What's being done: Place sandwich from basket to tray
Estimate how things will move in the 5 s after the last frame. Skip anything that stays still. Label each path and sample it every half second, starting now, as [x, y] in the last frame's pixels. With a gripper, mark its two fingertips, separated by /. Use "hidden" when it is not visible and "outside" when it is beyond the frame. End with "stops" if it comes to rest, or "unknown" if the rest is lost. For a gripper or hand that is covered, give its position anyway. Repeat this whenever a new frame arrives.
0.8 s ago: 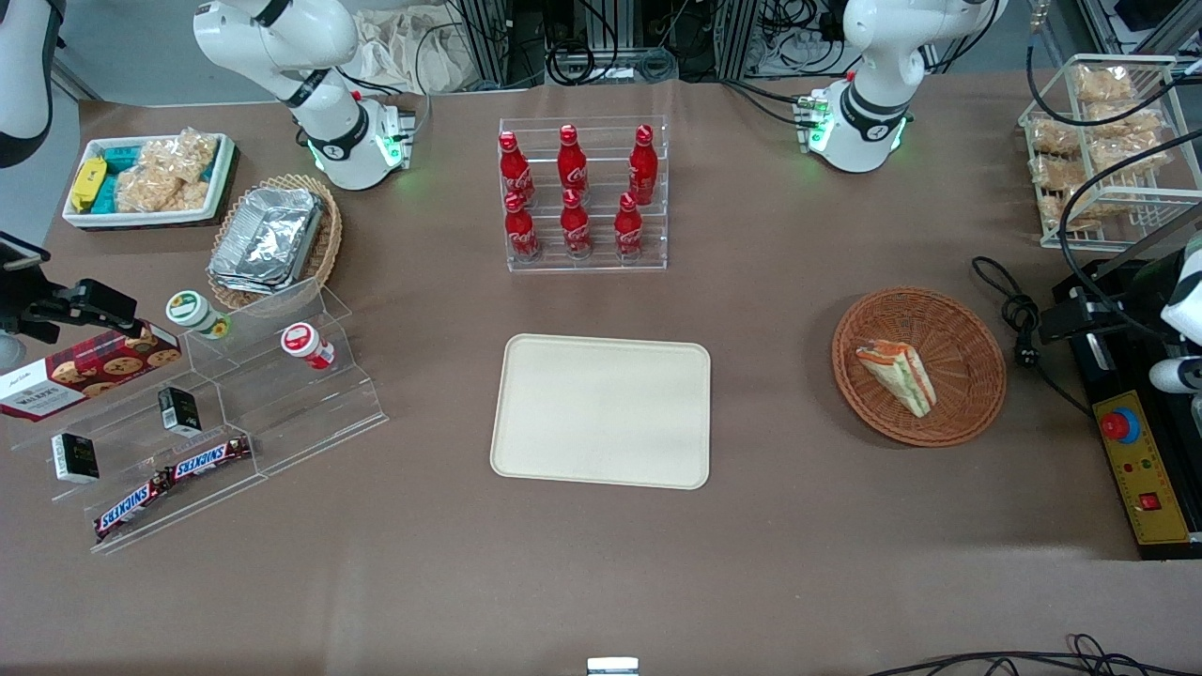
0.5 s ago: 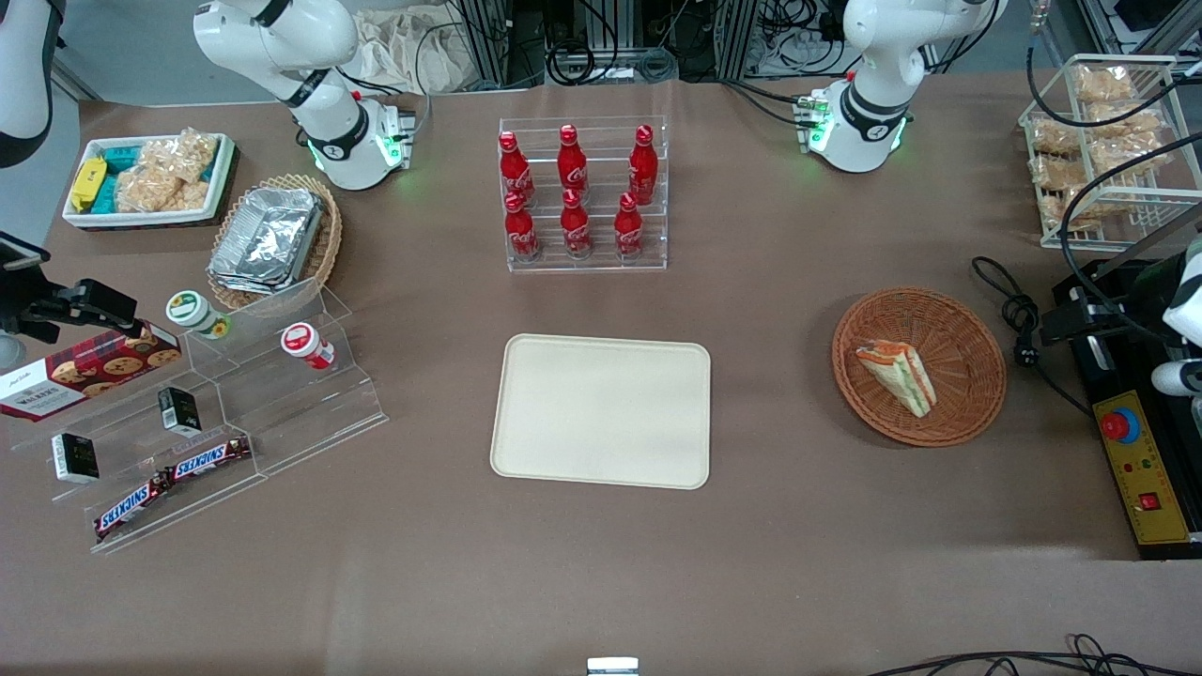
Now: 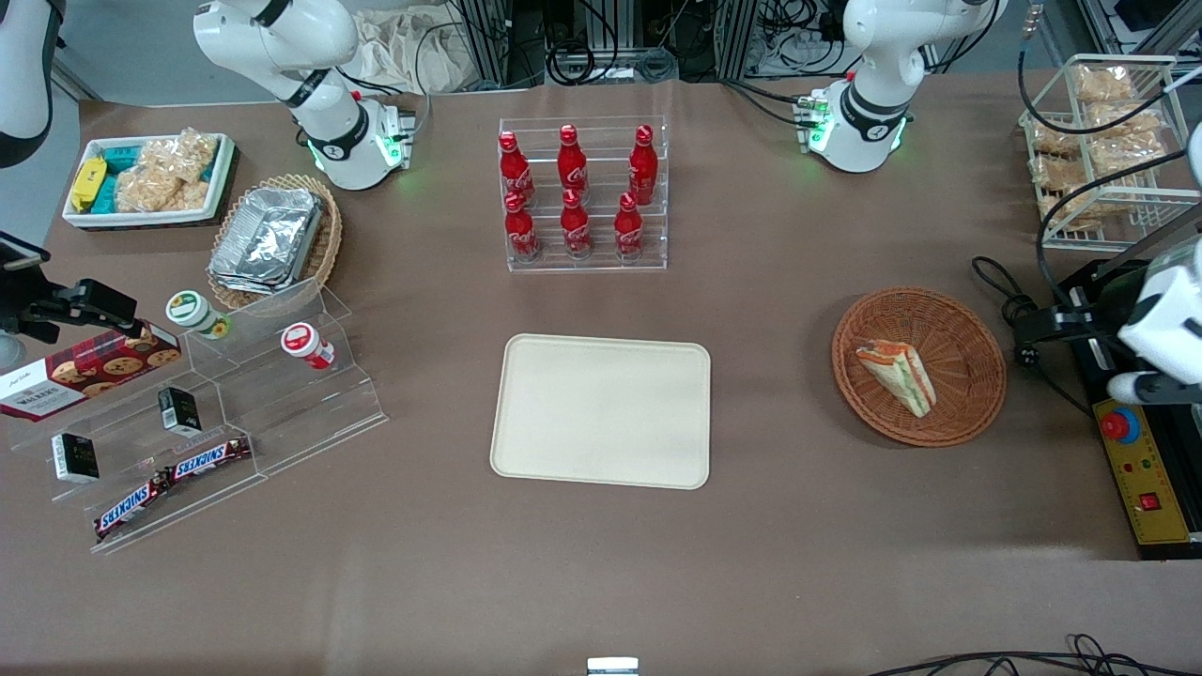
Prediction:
wrapped triangular sandwich: [898, 374] [898, 374] [898, 374] [898, 374] [898, 374] [906, 366] [950, 354] [937, 343] [844, 351] [730, 392] [683, 410]
gripper: [1018, 345]/[1091, 342] [950, 364]/[1011, 355] [909, 373]/[959, 354] [891, 389]/[932, 363] [883, 386]/[917, 363] [899, 371]/[913, 362] [950, 352]/[960, 346] [951, 331]/[961, 328] [839, 336]/[850, 336] [714, 374]/[724, 376] [672, 401]/[681, 402]

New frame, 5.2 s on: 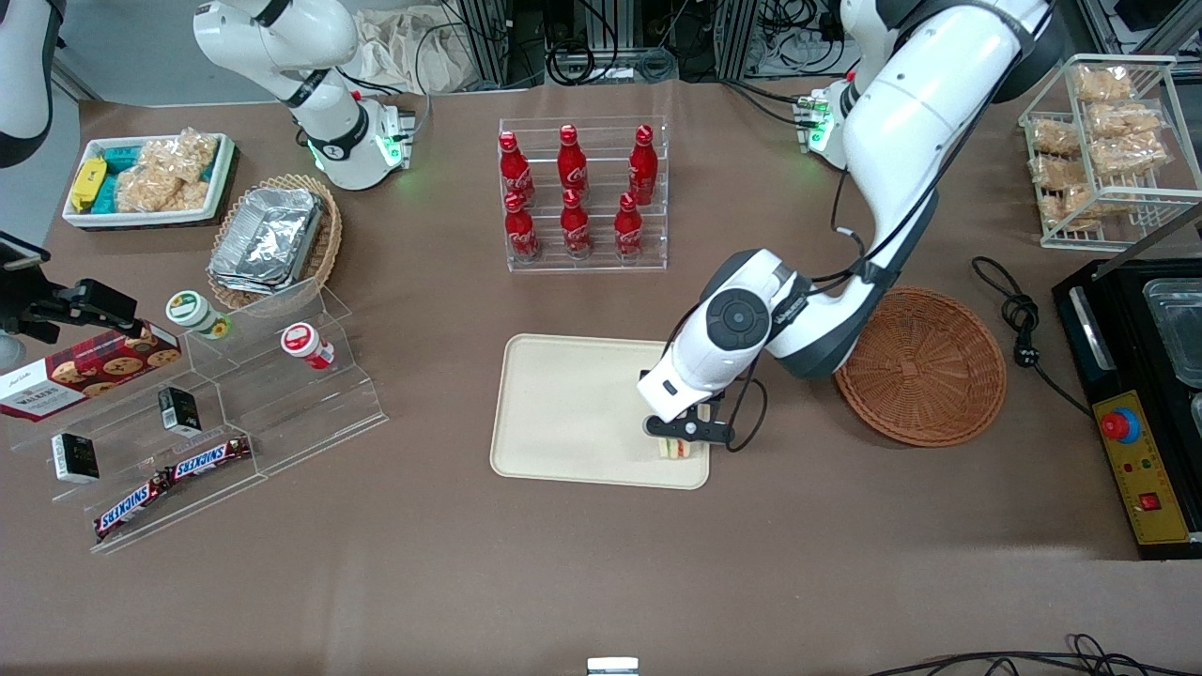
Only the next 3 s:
gripper: [664, 403]/[672, 404] [653, 404]/[674, 405] [647, 404]/[701, 403] [739, 380]/[804, 376] [886, 334]/[960, 337] [1026, 331]/[1105, 328] [1036, 325]/[1115, 321]

